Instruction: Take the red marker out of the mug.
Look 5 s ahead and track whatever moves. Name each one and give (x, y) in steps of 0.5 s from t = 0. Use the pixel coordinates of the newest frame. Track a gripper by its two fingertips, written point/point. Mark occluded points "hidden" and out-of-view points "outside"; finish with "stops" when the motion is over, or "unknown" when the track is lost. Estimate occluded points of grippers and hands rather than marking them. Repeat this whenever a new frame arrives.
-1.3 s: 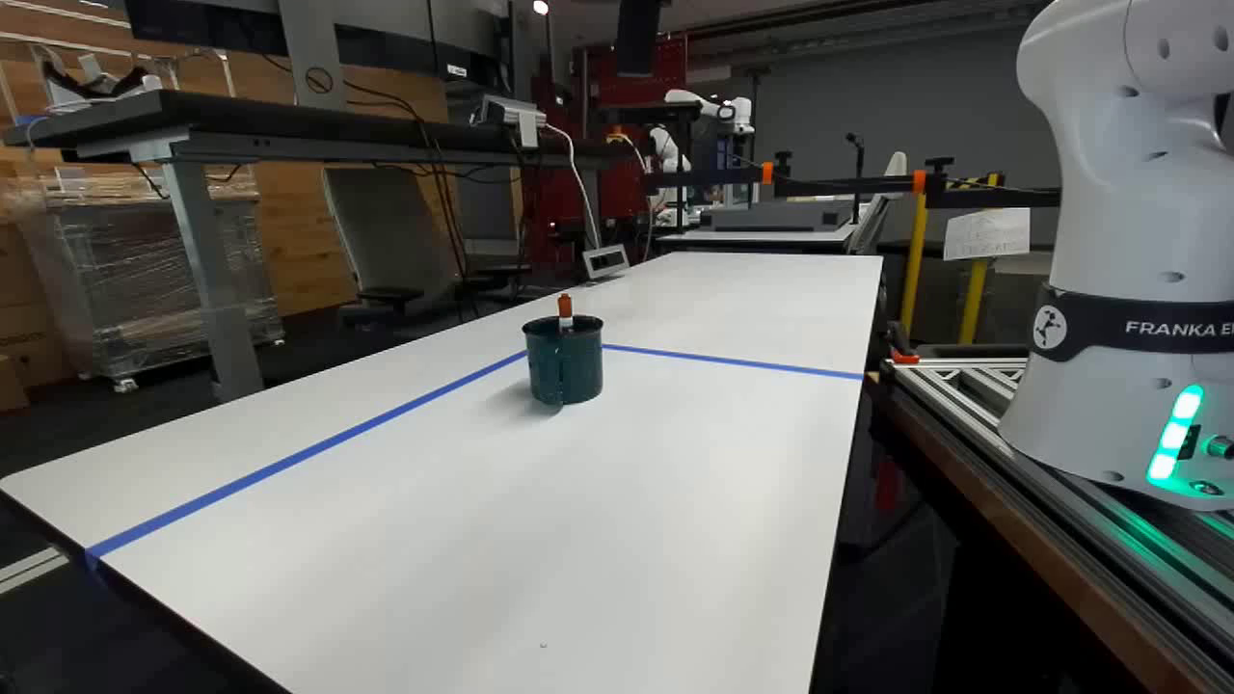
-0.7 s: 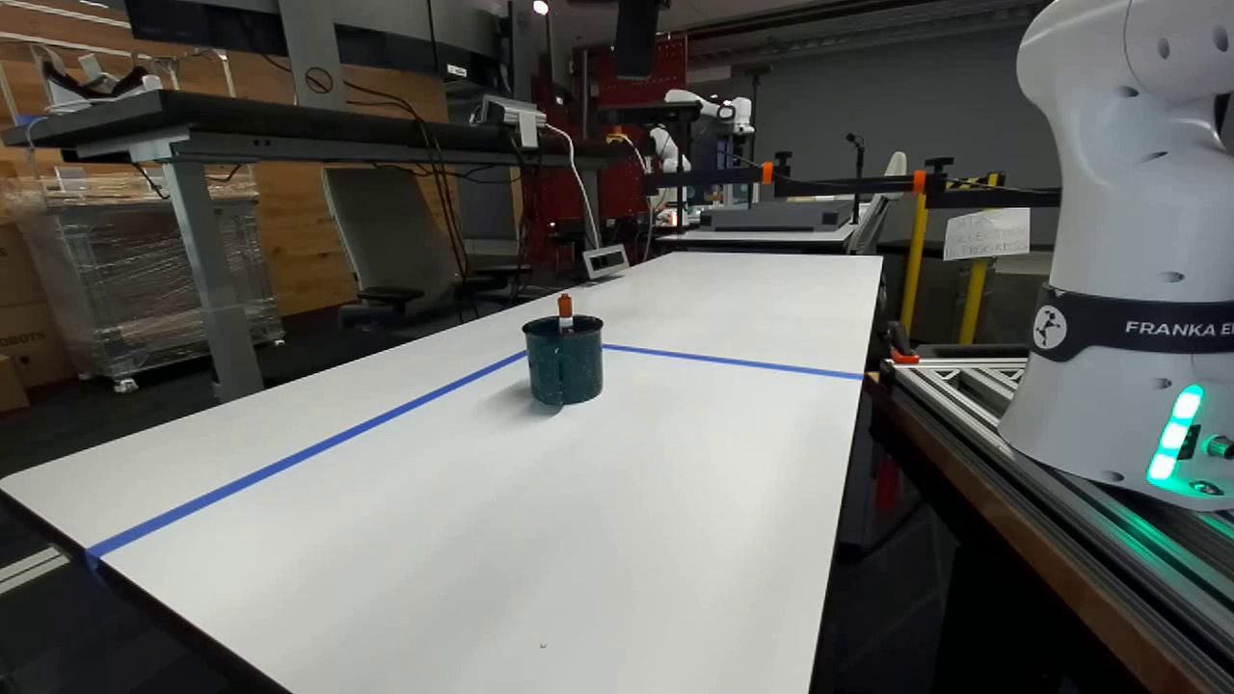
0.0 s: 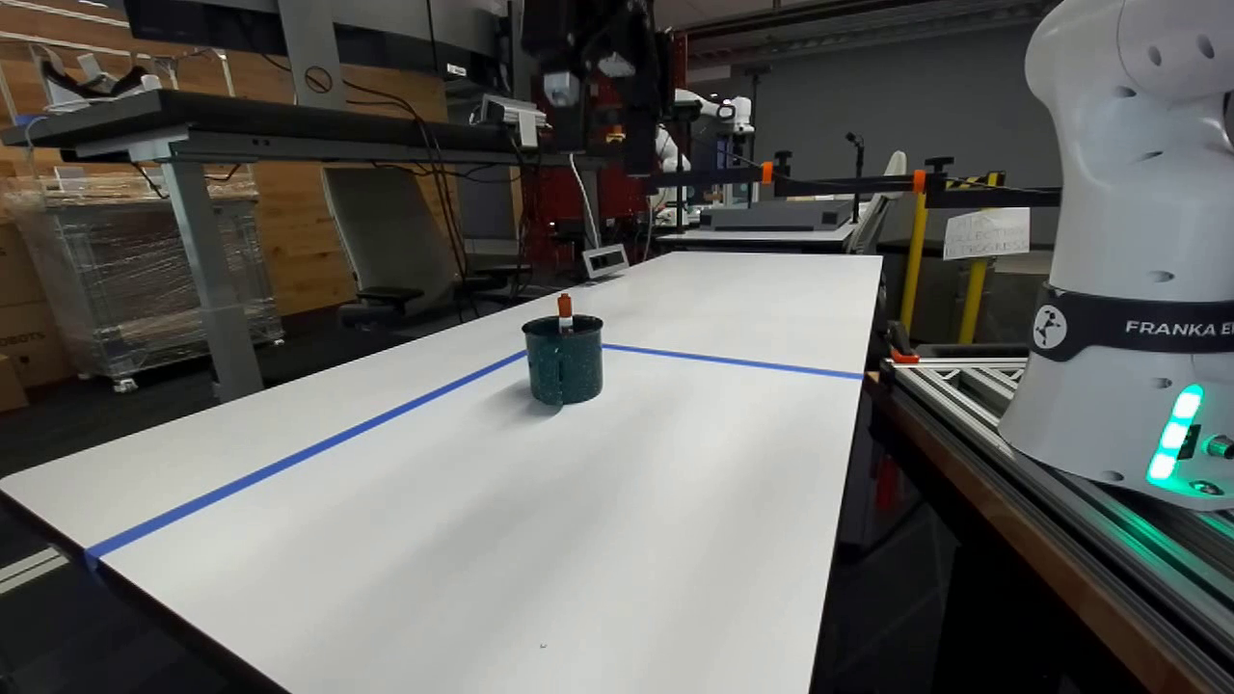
red marker with white barrel: (567, 345) (567, 345) (567, 345) (567, 345) (567, 345) (567, 345) (567, 345) (561, 345) (556, 345) (560, 310) (546, 261)
gripper: (636, 177)/(576, 158) (635, 255)/(562, 254) (640, 273)/(569, 283) (640, 268)/(573, 281) (628, 272)/(564, 285) (606, 292)/(541, 303) (591, 316)/(535, 326) (569, 319)/(535, 324) (557, 324)/(543, 326) (555, 308)/(541, 309) (559, 239)/(545, 241)

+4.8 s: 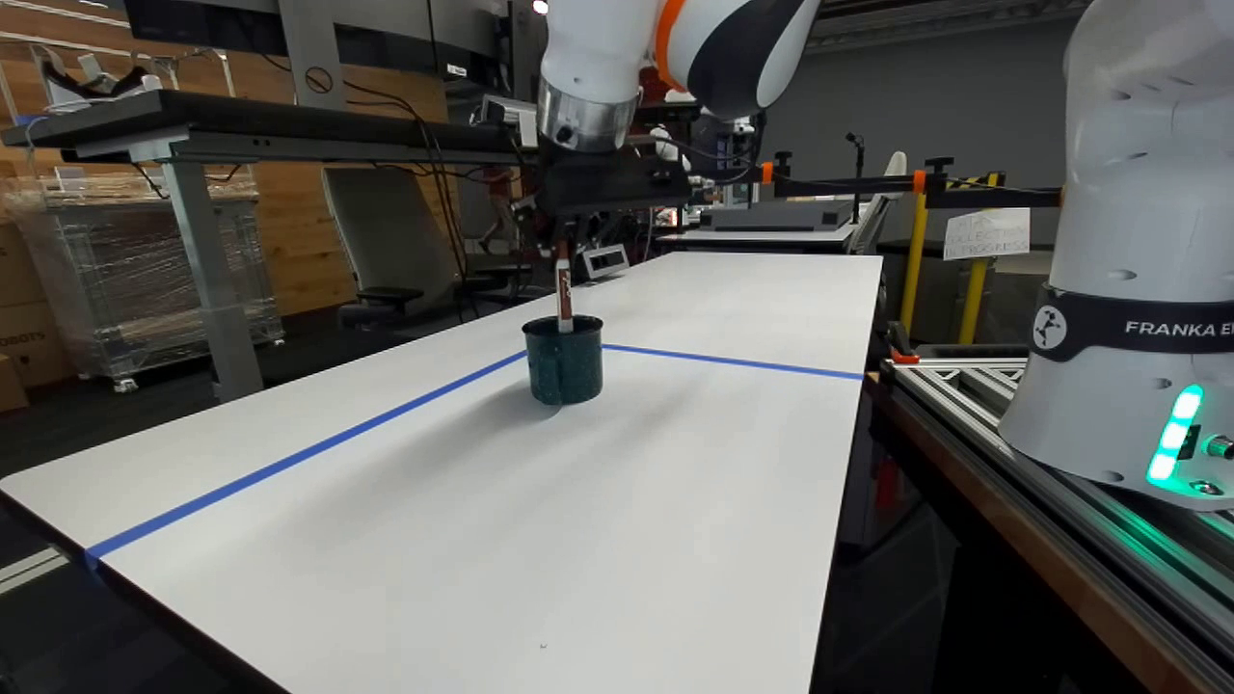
red marker with white barrel: (563, 281) (519, 238) (474, 310) (500, 349) (525, 387) (543, 421) (544, 435) (540, 437) (534, 448) (528, 459) (528, 459)
gripper: (563, 266)/(549, 268) (519, 215)/(504, 214) (474, 289)/(454, 285) (502, 296)/(479, 290) (547, 360)/(526, 358) (542, 409)/(524, 411) (537, 416)/(520, 421) (522, 425)/(508, 431) (508, 419)/(468, 437) (517, 360)/(444, 383) (561, 282)/(484, 300)

